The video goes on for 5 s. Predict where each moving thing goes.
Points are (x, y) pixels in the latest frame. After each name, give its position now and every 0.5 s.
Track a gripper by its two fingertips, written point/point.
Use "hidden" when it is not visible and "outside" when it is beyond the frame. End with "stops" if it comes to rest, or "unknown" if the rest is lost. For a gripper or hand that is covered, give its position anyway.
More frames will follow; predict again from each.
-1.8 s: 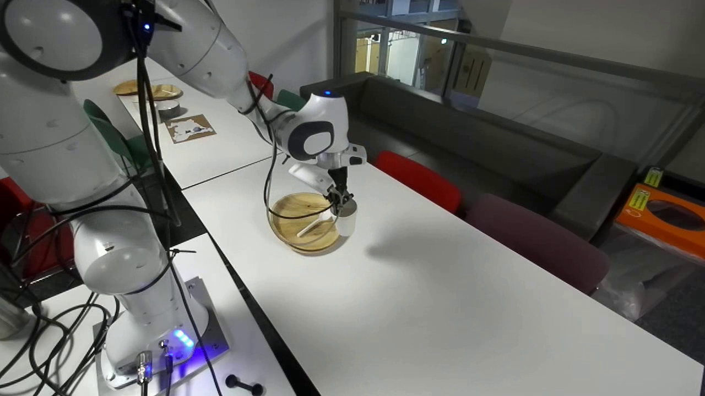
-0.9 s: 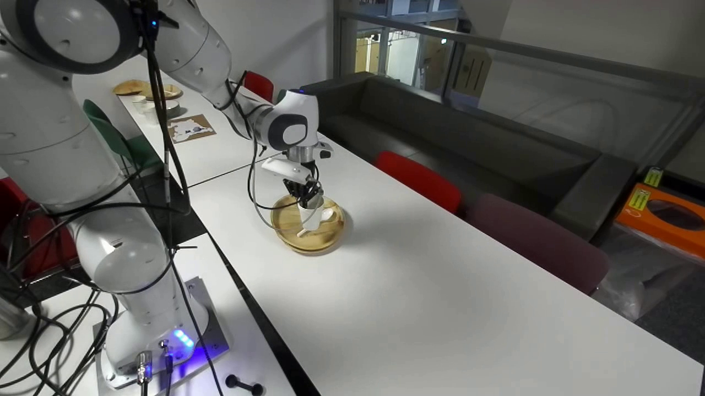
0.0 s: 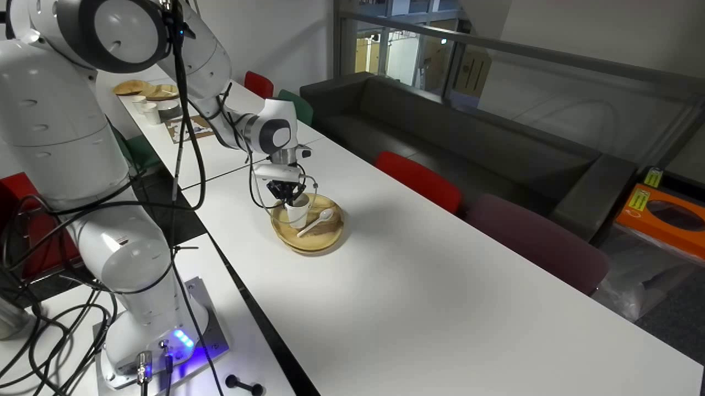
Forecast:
white plastic cup: (297, 211) (299, 207) (303, 207) (305, 208) (307, 208) (310, 208) stops
gripper: (290, 210)/(289, 210) (292, 206)/(291, 206) (295, 211)/(293, 211) (298, 211)/(297, 211) (301, 211)/(293, 211) (307, 208)/(286, 209) (308, 203)/(284, 204) (306, 189)/(281, 192) (308, 175)/(283, 177) (296, 170)/(270, 165) (296, 169)/(270, 164)

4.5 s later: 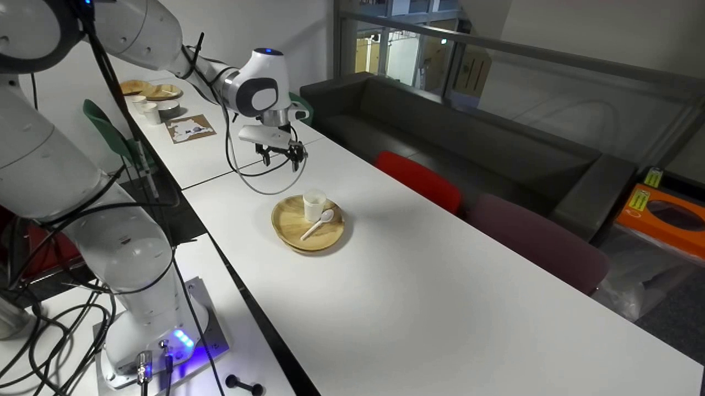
white plastic cup: (314, 206) (314, 206) (314, 206) (314, 206) (314, 206) (314, 205) (314, 204) (317, 195) (331, 204) (356, 229) (380, 254)
gripper: (296, 171)/(270, 166) (296, 169)/(270, 164) (295, 170)/(270, 165) (305, 186)/(281, 181) (313, 191)/(289, 186) (314, 197)/(291, 192) (308, 200)/(297, 198) (306, 194)/(304, 194) (322, 183)/(320, 182) (352, 207)/(350, 206) (372, 240)/(371, 239)

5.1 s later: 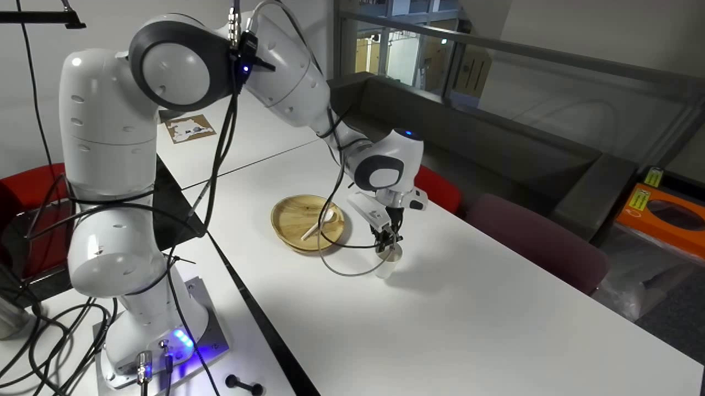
white plastic cup: (387, 261) (391, 257) (396, 252) (400, 249) stops
gripper: (379, 251)/(378, 250) (405, 273)/(405, 271) (402, 258)/(396, 251) (396, 226)/(382, 212) (375, 187)/(356, 176) (325, 194)/(304, 185) (321, 207)/(298, 200) (324, 216)/(301, 208) (327, 225)/(306, 216) (329, 230)/(311, 219) (327, 228)/(320, 223)

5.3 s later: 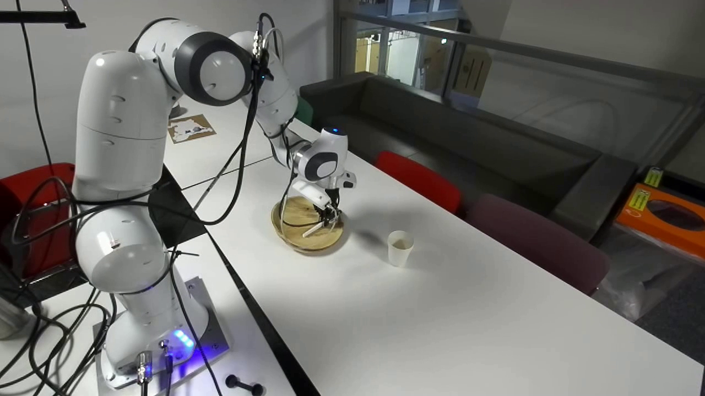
white plastic spoon: (322, 223) (327, 217) (332, 211) (341, 214) (352, 223) (363, 232) (367, 236) stops
gripper: (325, 226)/(323, 224) (325, 225)/(323, 223) (332, 213)/(330, 212) (351, 220)/(349, 219) (371, 226)/(369, 225) (373, 235)/(370, 234) (371, 241)/(369, 239) (369, 240)/(366, 239) (368, 240)/(366, 238) (373, 242)/(361, 235) (372, 220)/(352, 210)

